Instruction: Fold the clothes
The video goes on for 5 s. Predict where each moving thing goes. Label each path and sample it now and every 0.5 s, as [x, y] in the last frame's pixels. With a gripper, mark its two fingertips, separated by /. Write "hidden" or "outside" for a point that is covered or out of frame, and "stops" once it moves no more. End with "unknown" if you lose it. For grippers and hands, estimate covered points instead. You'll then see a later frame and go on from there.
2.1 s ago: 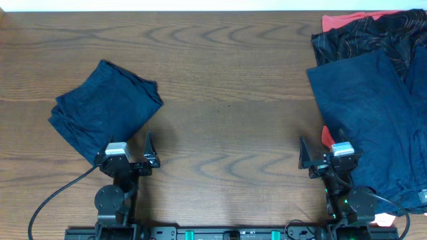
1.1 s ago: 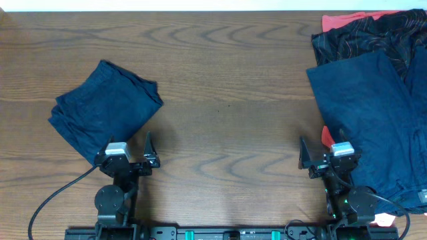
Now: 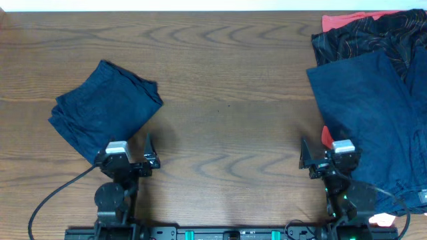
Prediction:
navy blue shorts: [384, 127] [384, 127] [384, 127] [374, 121] [363, 114] [351, 107] [312, 103] [310, 103] [310, 103] [295, 104] [257, 108]
robot's left gripper: [116, 133]/[152, 132] [115, 130]/[151, 126] [119, 127]/[154, 123] [119, 127]/[154, 123] [119, 127]/[154, 123] [118, 119]/[153, 115] [124, 119]/[157, 110] [182, 138]/[210, 133] [254, 162]/[280, 163] [272, 169]/[273, 169] [196, 134]/[196, 133]
robot's right gripper: [304, 138]/[340, 133] [314, 126]/[350, 124] [321, 116]/[349, 117] [331, 119]/[338, 119] [336, 109]/[336, 109] [275, 76]/[275, 76] [236, 88]/[256, 86] [314, 101]/[347, 108] [326, 108]/[359, 118] stops

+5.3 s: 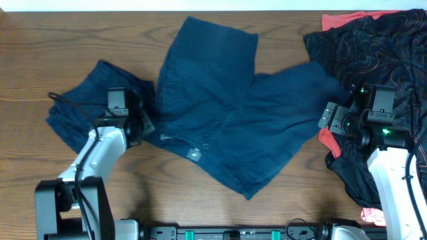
navy blue shorts: [234, 110] [202, 109] [196, 109] [196, 109] [216, 111] [224, 111] [223, 110] [222, 109] [222, 110] [225, 109] [212, 106]
folded navy garment: [102, 111] [64, 109] [56, 109] stops
robot's left gripper: [146, 121]/[147, 120] [106, 106]/[107, 105] [116, 115]/[141, 98] [164, 151]/[194, 142] [185, 165]/[217, 157] [216, 200]/[248, 188] [225, 205]/[249, 184] [220, 192]/[221, 191] [203, 179]/[204, 179] [180, 155]/[180, 154] [148, 118]/[149, 117]
robot's right gripper: [326, 112]/[359, 123] [324, 116]/[358, 127] [299, 120]/[327, 125] [287, 111]/[299, 115] [322, 113]/[322, 113] [339, 119]/[339, 119] [339, 120]/[339, 120] [337, 127]/[337, 127] [344, 135]/[344, 135] [339, 90]/[339, 90] [287, 50]/[287, 50]

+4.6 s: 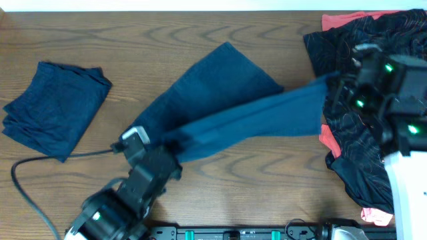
navy blue shorts: [227, 108] [208, 105] [195, 106] [195, 106] [195, 106] [191, 110] [184, 120] [201, 133] [238, 138] [262, 144] [285, 150]
robot's left gripper: [176, 146]/[177, 146] [141, 114]/[141, 113] [118, 116]/[131, 97] [108, 144]/[126, 120] [126, 140]/[133, 132] [126, 128]/[126, 127] [135, 110]/[136, 109] [170, 106]/[171, 106] [212, 111]/[213, 111] [253, 119]/[254, 119] [295, 140]/[296, 140]
robot's right gripper: [330, 78]/[330, 78] [276, 48]/[276, 48] [252, 65]/[270, 63] [266, 97]/[282, 97] [269, 93]/[284, 92] [241, 95]/[249, 93] [187, 136]/[191, 133] [183, 137]/[193, 130] [274, 109]/[289, 108] [285, 139]/[298, 139] [284, 140]/[297, 140]

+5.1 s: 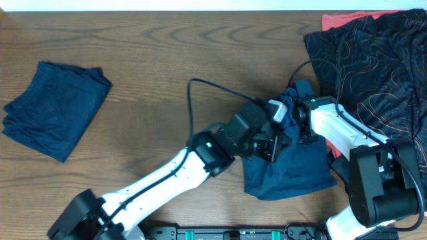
navy blue shorts: [288, 151] [288, 151] [287, 151] [288, 152] [289, 152] [285, 148] [268, 136] [266, 137] [267, 137] [269, 138] [228, 106]
robot's left gripper: [299, 141]/[299, 142] [303, 141]/[309, 144] [274, 108]/[285, 111] [241, 96]/[255, 96] [247, 106]/[260, 106] [243, 129]/[244, 129] [220, 137]/[221, 137] [218, 93]/[244, 97] [237, 104]/[258, 109] [258, 119]/[258, 119] [214, 85]/[215, 85]
robot's right gripper: [284, 140]/[297, 140] [300, 124]/[321, 127] [321, 111]/[343, 115] [285, 159]/[303, 161] [294, 170]/[312, 178] [297, 159]/[312, 165] [286, 130]/[301, 132] [284, 114]/[305, 114] [285, 120]/[306, 120] [285, 123]/[307, 122] [285, 123]/[307, 123]

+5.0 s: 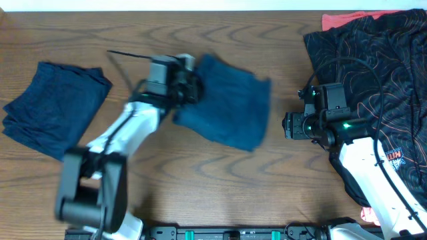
navy blue shorts: [225, 103] [135, 80] [91, 87] [81, 98] [74, 101] stops
robot's left gripper: [208, 81]/[209, 81] [113, 58]/[114, 58] [24, 88]/[34, 78] [35, 99]/[55, 74] [142, 123]/[171, 116] [133, 132]/[167, 129] [121, 150]/[159, 156] stops
robot's right gripper: [285, 123]/[307, 123] [285, 124]/[307, 124] [285, 124]/[307, 124] [285, 125]/[308, 125] [293, 127]/[326, 131] [316, 120]/[353, 126] [321, 145]/[357, 153] [321, 149]/[357, 157] [321, 137]/[359, 137] [312, 134]/[348, 132] [311, 134]/[349, 132]

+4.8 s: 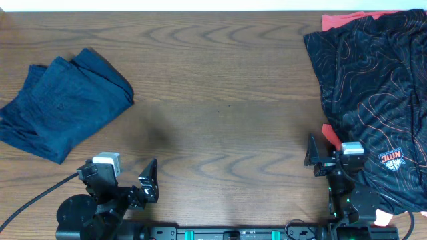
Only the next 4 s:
robot's left gripper: [121, 152]/[160, 158] [121, 152]/[160, 158] [119, 154]/[158, 159] [115, 142]/[152, 143] [120, 131]/[155, 132] stops

